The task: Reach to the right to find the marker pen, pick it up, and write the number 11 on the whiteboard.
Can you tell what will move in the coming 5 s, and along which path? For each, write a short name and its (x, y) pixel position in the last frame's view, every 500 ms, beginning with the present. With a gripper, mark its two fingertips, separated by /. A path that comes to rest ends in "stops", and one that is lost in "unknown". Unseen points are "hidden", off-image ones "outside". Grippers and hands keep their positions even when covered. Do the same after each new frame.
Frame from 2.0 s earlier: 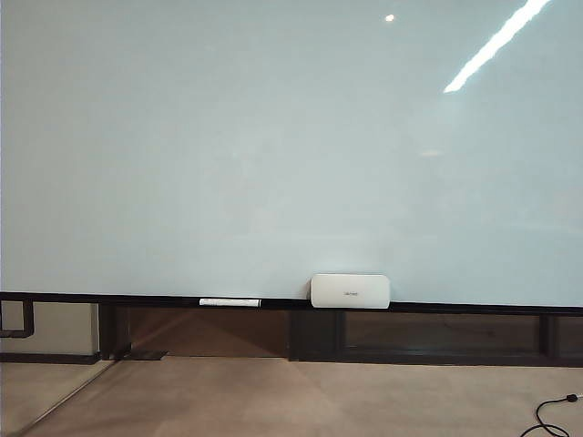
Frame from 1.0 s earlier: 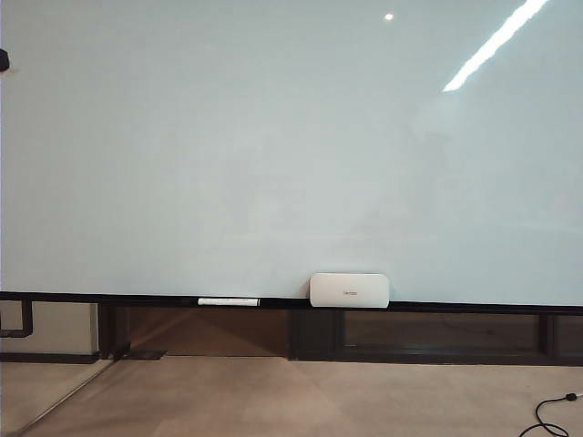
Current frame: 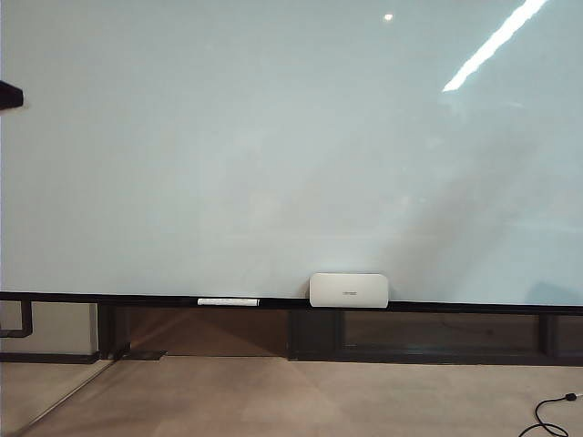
robot's left gripper: (49, 105)/(49, 105) (59, 104)/(59, 104) (121, 117)/(121, 117) (187, 106)/(187, 106) (187, 101)/(187, 101) (186, 120)/(186, 120) (185, 131)/(185, 131) stops

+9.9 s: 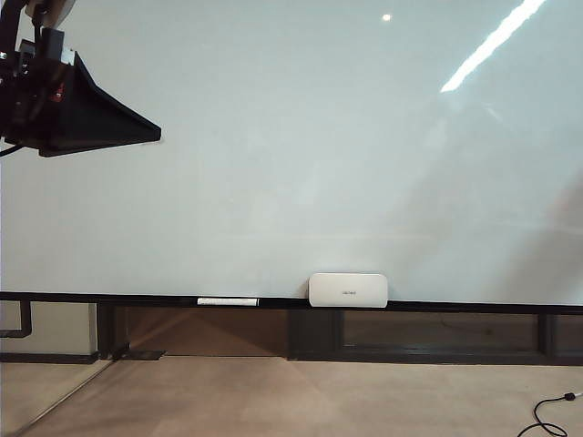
white marker pen with black tip: hidden hidden hidden (452, 44) (384, 26) (364, 13) (364, 13) (364, 22) (364, 28) (363, 30) (362, 39)
robot's left gripper: (184, 139)/(184, 139) (198, 123)/(198, 123) (153, 42)/(153, 42) outside outside outside outside outside outside stops
robot's right gripper: outside outside outside (456, 36)/(462, 38) (390, 20)/(396, 23) (371, 6)/(377, 8) (372, 9)/(377, 12) (372, 14)/(377, 17) (372, 24)/(377, 26) (371, 28)/(377, 30) (371, 39)/(376, 41)

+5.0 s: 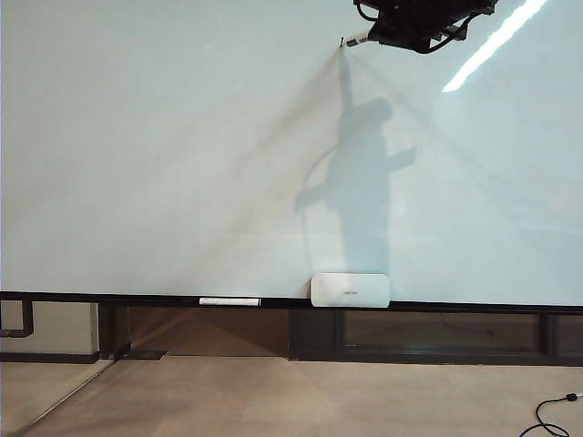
white marker pen with black tip: (362, 38) (360, 57) (361, 84) (368, 72) (382, 20) (399, 14) (405, 19) (402, 26) (400, 54) (398, 93) (398, 90)
robot's right gripper: (371, 37)/(376, 39) (370, 56)/(375, 58) (369, 98)/(375, 100) (377, 67)/(383, 69) (390, 15)/(396, 16) (402, 8)/(408, 9) (415, 13)/(421, 14) (409, 23)/(415, 24) (406, 39)/(412, 40) (407, 98)/(413, 99) (405, 90)/(411, 90)

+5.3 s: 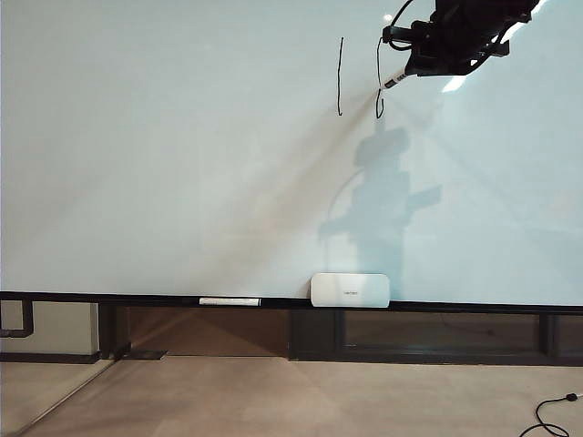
white marker pen with black tip: (399, 77) (401, 47) (404, 1) hidden hidden (543, 12) (560, 46) (560, 48) (567, 85) (567, 117) (567, 118)
robot's left gripper: outside outside outside outside outside outside outside (11, 117)/(11, 117) (15, 139)/(15, 139) (18, 156)/(18, 156) (14, 157)/(14, 157)
robot's right gripper: (407, 71)/(412, 72) (410, 48)/(416, 49) outside outside outside outside outside outside outside outside outside

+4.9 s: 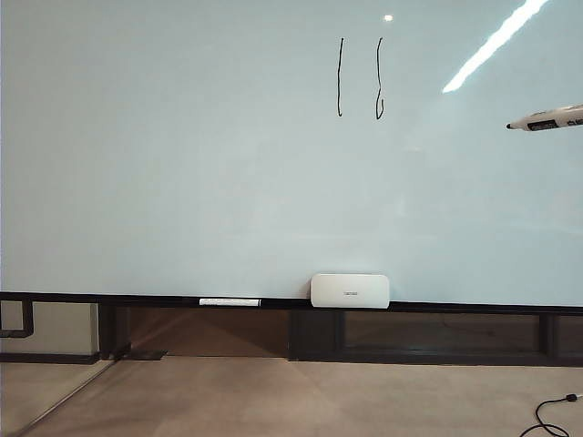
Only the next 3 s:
robot's left gripper: (15, 157)/(15, 157) (14, 157)/(14, 157) (14, 157)/(14, 157) outside outside outside outside

